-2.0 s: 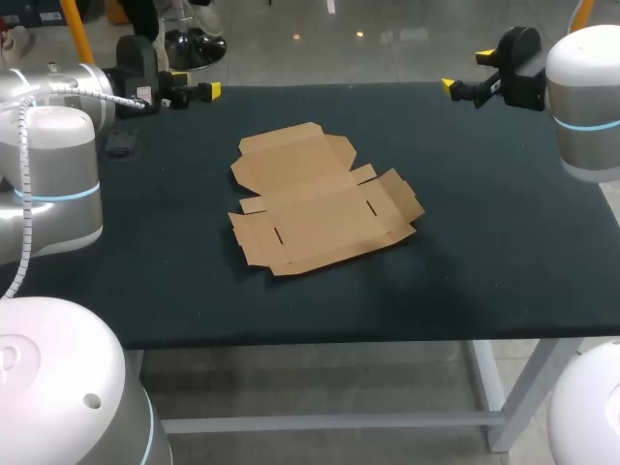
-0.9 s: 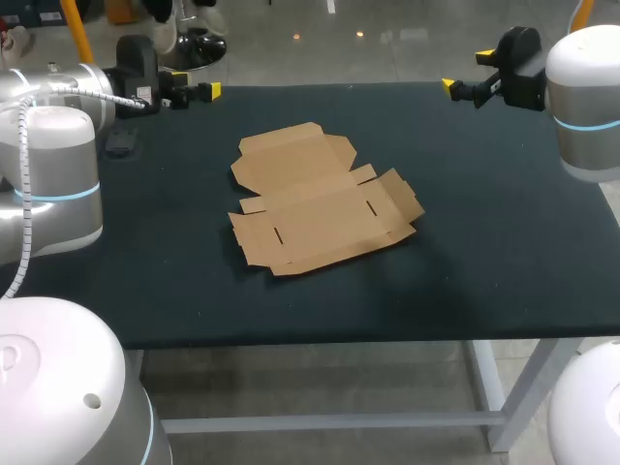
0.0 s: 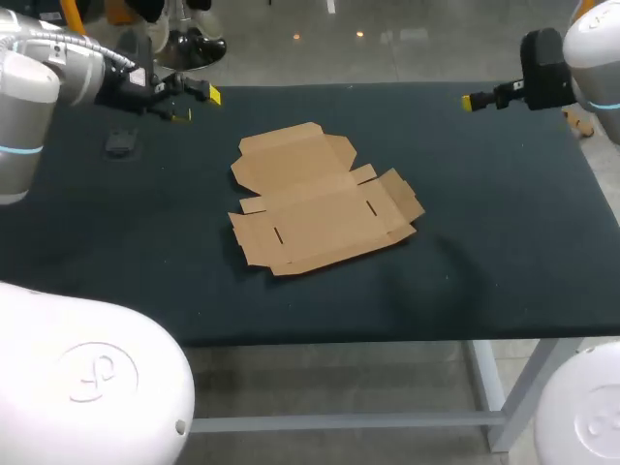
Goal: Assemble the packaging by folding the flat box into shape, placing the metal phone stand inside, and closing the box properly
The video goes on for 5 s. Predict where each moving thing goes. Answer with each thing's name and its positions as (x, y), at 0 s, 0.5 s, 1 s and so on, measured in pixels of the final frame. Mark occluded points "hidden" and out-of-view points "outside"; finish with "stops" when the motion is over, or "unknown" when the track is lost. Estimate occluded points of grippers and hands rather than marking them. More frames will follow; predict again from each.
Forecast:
robot's left gripper: (197, 106) (197, 127) (200, 130) (201, 151) (193, 160) (188, 164) (189, 165) (187, 167) stops
robot's right gripper: (488, 100) (494, 120) (493, 120) (475, 140) (447, 165) (421, 182) (408, 189) (400, 193) (402, 192) (398, 203) (400, 220)

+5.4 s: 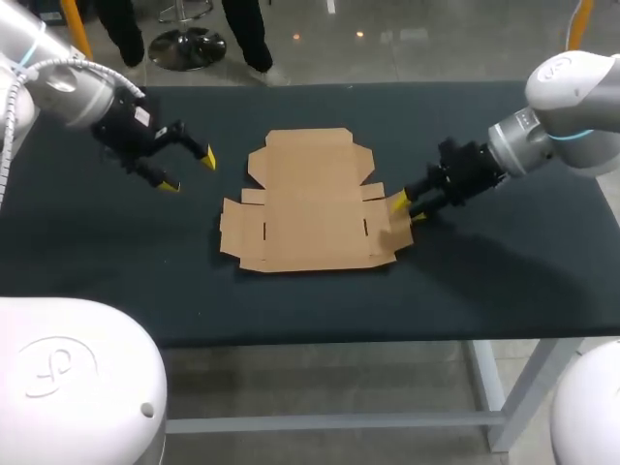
brown cardboard box: (314, 206) (313, 210) (312, 214) (309, 216) (306, 217) (306, 218) (306, 218) (306, 218) (302, 218) stops
robot's right gripper: (408, 211) (395, 209) (395, 213) (391, 218) (389, 221) (390, 223) (408, 209) (405, 222) (396, 225) (395, 220) (395, 220)

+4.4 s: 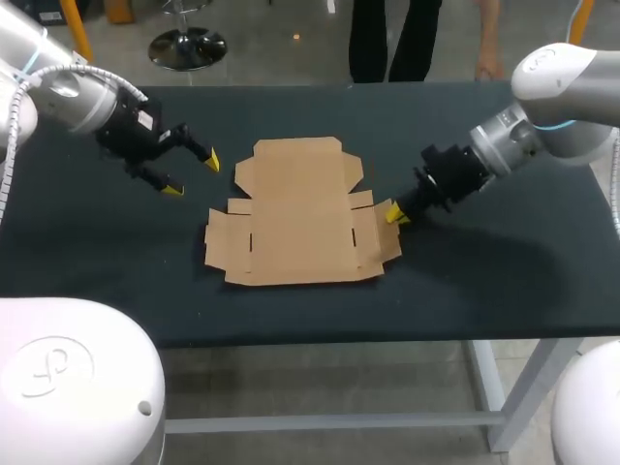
robot's left gripper: (193, 176) (197, 175) (195, 171) (196, 177) (201, 176) (201, 176) (203, 177) (204, 182) (206, 193) (207, 196) (208, 198)
robot's right gripper: (395, 220) (394, 222) (423, 190) (431, 170) (427, 174) (409, 180) (404, 185) (395, 189) (388, 193) (384, 201) (380, 205)

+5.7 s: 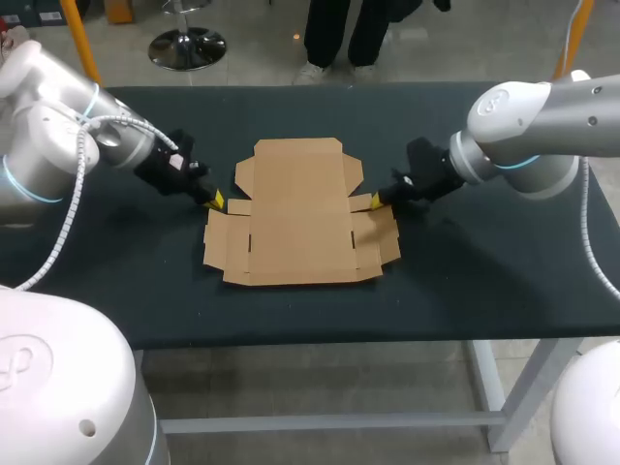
robot's left gripper: (216, 202) (220, 202) (223, 201) (226, 200) (233, 198) (239, 199) (245, 200) (250, 202) (252, 206) (252, 205) (247, 193)
robot's right gripper: (378, 207) (370, 207) (367, 205) (365, 202) (358, 198) (353, 198) (348, 198) (343, 199) (339, 206) (338, 206) (358, 199)

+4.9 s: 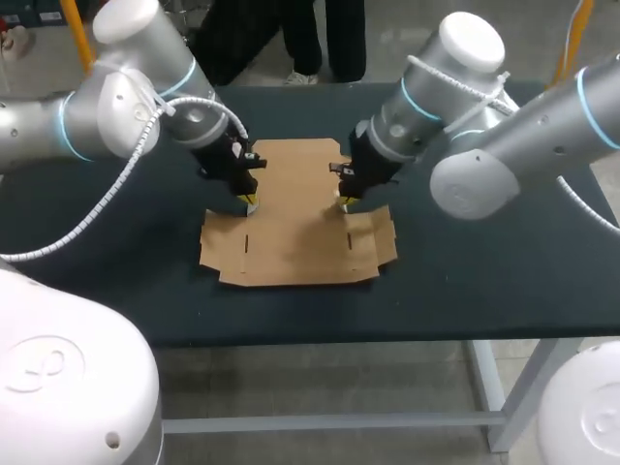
robot's left gripper: (250, 196) (237, 189) (225, 188) (212, 196) (203, 222) (200, 248) (200, 272) (201, 283) (204, 284) stops
robot's right gripper: (348, 199) (384, 198) (399, 198) (406, 202) (416, 229) (423, 259) (420, 278) (401, 280) (390, 277) stops

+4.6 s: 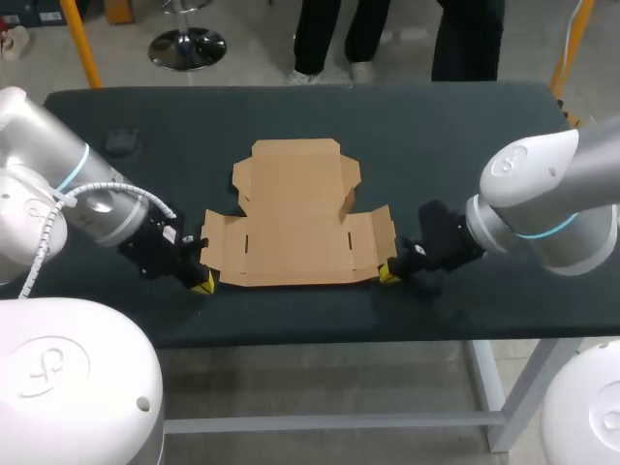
robot's left gripper: (206, 286) (205, 286) (211, 285) (215, 281) (216, 279) (214, 279) (216, 276) (224, 270) (233, 267) (240, 271) (248, 273)
robot's right gripper: (388, 277) (389, 277) (382, 279) (377, 277) (373, 272) (376, 269) (375, 264) (367, 264) (362, 264) (354, 266) (349, 272)

